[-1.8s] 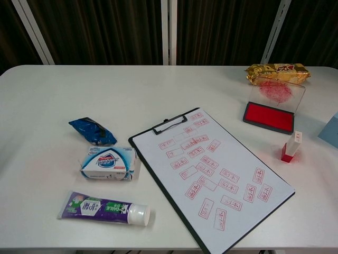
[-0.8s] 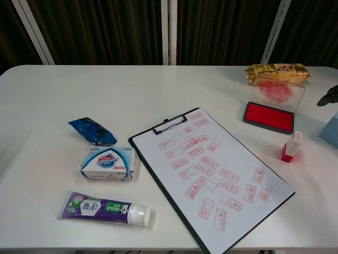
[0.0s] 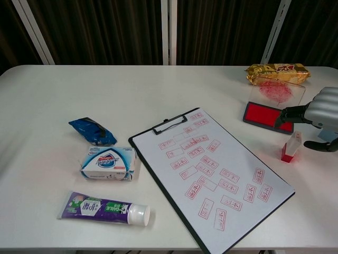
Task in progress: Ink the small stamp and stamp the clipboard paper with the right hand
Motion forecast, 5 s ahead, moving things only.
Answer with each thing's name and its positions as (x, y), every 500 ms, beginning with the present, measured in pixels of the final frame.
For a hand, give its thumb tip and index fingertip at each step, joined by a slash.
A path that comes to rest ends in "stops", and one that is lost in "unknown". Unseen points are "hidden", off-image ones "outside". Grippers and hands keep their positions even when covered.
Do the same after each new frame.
small white and red stamp: (292, 147) (292, 147) (290, 147) (289, 147) (289, 147) (288, 138) (284, 108) (278, 104) (277, 106) (277, 106) (276, 102)
right robot hand: (305, 144)/(275, 126) (301, 146)/(279, 134) (296, 148)/(275, 135) (294, 149)/(279, 139) (293, 150)/(284, 142) (291, 142)/(284, 134) (287, 112)/(281, 104) (279, 107)/(274, 98) (276, 110)/(271, 100) (275, 111)/(270, 102) (275, 107)/(270, 97)

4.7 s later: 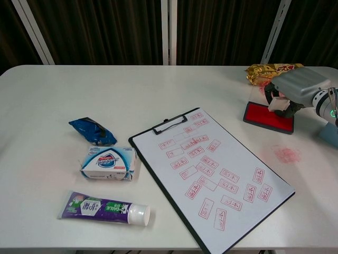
small white and red stamp: (277, 106) (276, 99) (258, 96) (234, 123) (219, 120) (211, 119) (210, 121) (208, 122) (208, 121) (206, 114) (240, 95)
right robot hand: (275, 112)/(270, 103) (275, 104)/(270, 94) (259, 101)/(253, 91) (236, 128)/(229, 119) (220, 124)/(214, 116) (211, 123)/(204, 115) (210, 125)/(203, 117) (208, 126)/(202, 118) (208, 126)/(201, 118) (206, 118)/(200, 110) (239, 100)/(233, 90)

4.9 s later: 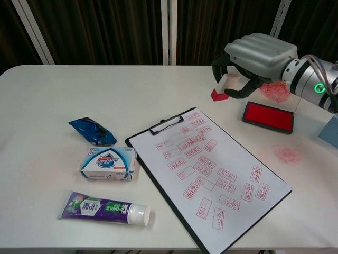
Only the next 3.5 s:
small white and red stamp: (226, 87) (296, 128) (299, 139) (295, 144) stops
right robot hand: (225, 92)/(219, 81) (296, 132)/(289, 124) (300, 144)/(293, 135) (296, 149)/(288, 140) (295, 150)/(288, 141) (295, 151)/(288, 143) (299, 153)/(281, 130) (323, 116)/(298, 89)

